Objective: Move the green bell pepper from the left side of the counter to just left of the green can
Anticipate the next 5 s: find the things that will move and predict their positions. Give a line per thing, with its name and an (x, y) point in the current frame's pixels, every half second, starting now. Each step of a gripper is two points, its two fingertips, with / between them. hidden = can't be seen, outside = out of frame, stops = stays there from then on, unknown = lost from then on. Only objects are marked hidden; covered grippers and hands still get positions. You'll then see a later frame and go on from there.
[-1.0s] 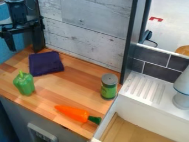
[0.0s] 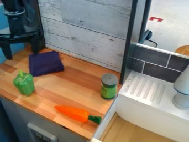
green bell pepper: (25, 84) (25, 84) (25, 84) (25, 84) (24, 84) (26, 83) (55, 73) (81, 69) (91, 73) (90, 76) (87, 77)
black robot gripper: (10, 60)/(35, 54) (10, 62)/(34, 59) (7, 69)/(30, 68) (6, 75)/(28, 74) (11, 77)/(24, 76) (20, 76)/(25, 76) (51, 65)/(56, 64) (78, 62)/(82, 62) (88, 66)/(92, 66) (81, 68)/(90, 68) (69, 65)/(86, 67)

